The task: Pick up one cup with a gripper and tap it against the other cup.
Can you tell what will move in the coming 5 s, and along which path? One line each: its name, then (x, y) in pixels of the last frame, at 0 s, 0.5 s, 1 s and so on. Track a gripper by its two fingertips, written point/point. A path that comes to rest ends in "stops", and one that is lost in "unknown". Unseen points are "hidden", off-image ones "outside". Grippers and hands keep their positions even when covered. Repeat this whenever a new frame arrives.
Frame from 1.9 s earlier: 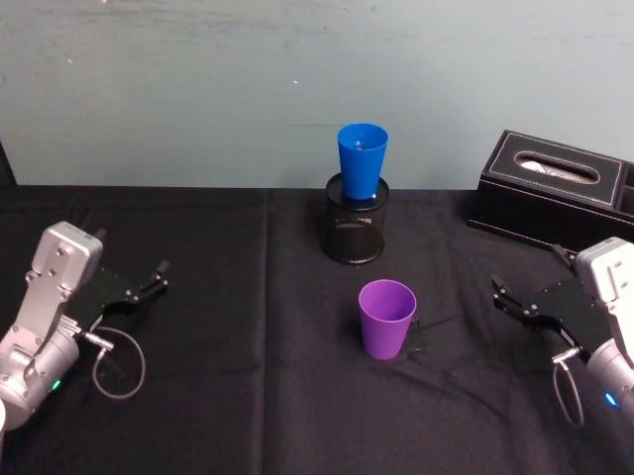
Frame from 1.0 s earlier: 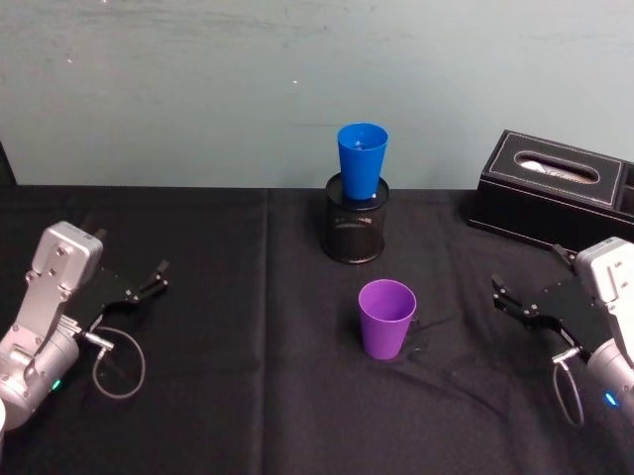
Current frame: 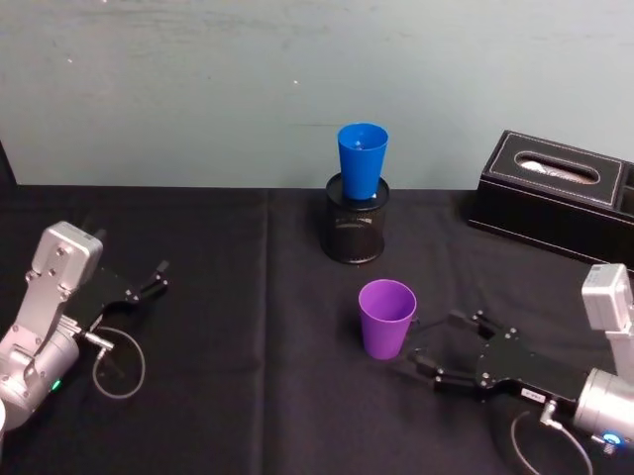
purple plastic cup: (386, 318) (386, 318) (385, 317) (385, 317) (386, 317) (387, 317) (387, 316) (387, 316) (385, 282) (382, 240) (381, 222)
robot's right gripper: (420, 367)/(450, 321) (399, 362)/(429, 314) (388, 347)/(420, 300) (375, 335)/(408, 290) (368, 327)/(402, 284) (367, 325)/(401, 285) (366, 326)/(401, 286) (369, 320)/(396, 290) (372, 301)/(397, 272) (367, 233)/(394, 204) (360, 220)/(387, 190)

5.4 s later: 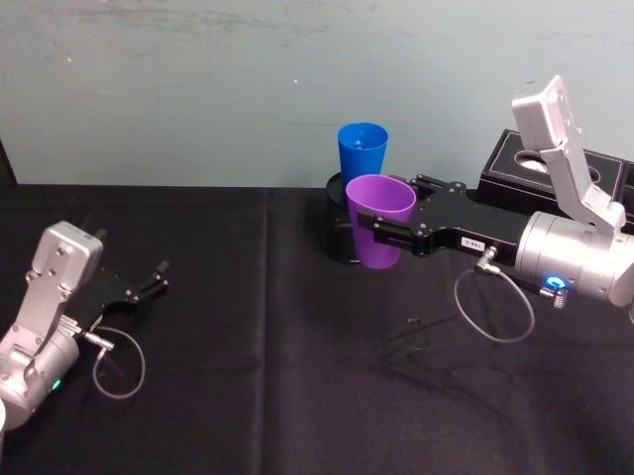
purple plastic cup: (379, 220) (379, 220) (379, 220) (379, 220) (379, 220) (379, 220) (379, 220) (380, 218) (380, 217) (378, 210) (367, 186)
robot's right gripper: (361, 220)/(388, 190) (361, 220)/(388, 190) (361, 220)/(388, 190) (361, 220)/(388, 190) (361, 220)/(388, 190) (361, 220)/(388, 190) (361, 220)/(388, 190) (361, 220)/(388, 190) (361, 220)/(388, 190) (358, 209)/(386, 181) (347, 182)/(377, 160)

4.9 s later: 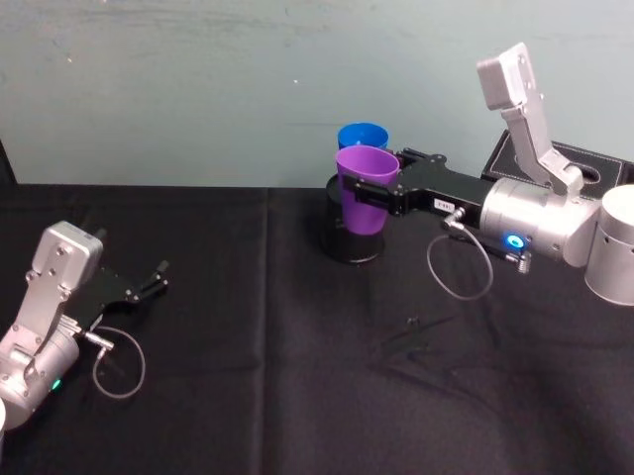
purple plastic cup: (367, 188) (371, 180) (373, 166) (372, 161) stops
robot's right gripper: (347, 183)/(376, 161) (351, 175)/(381, 155) (354, 160)/(385, 142) (350, 155)/(381, 137) stops

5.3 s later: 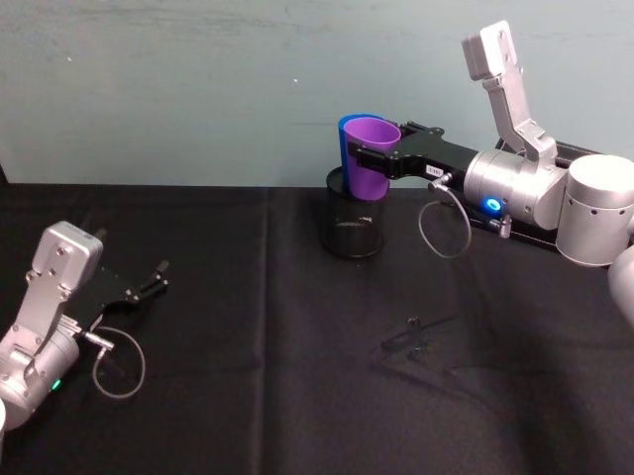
purple plastic cup: (371, 157) (371, 162) (374, 202) (375, 240) stops
robot's right gripper: (352, 151)/(382, 133) (350, 153)/(380, 135) (366, 199)/(392, 177) (358, 244)/(381, 211) stops

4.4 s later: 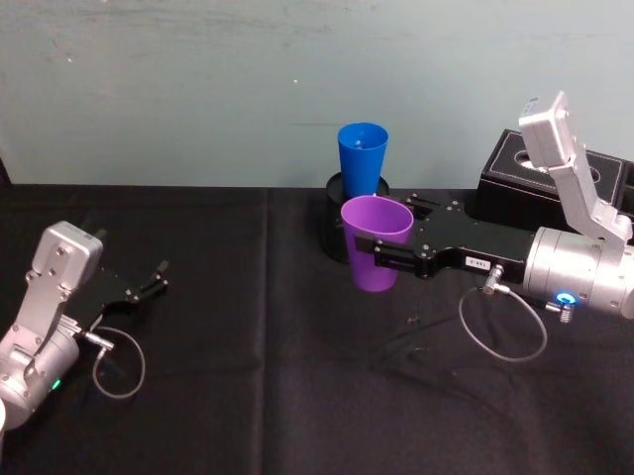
purple plastic cup: (376, 241) (376, 241) (375, 246) (367, 270) (365, 300) (366, 326) (367, 334) stops
robot's right gripper: (359, 243)/(382, 210) (359, 243)/(382, 210) (359, 243)/(382, 210) (349, 264)/(372, 230) (348, 308)/(369, 273) (352, 331)/(372, 297) (348, 342)/(367, 307) (347, 348)/(372, 302) (347, 348)/(373, 300) (354, 307)/(384, 263) (421, 258)/(472, 230)

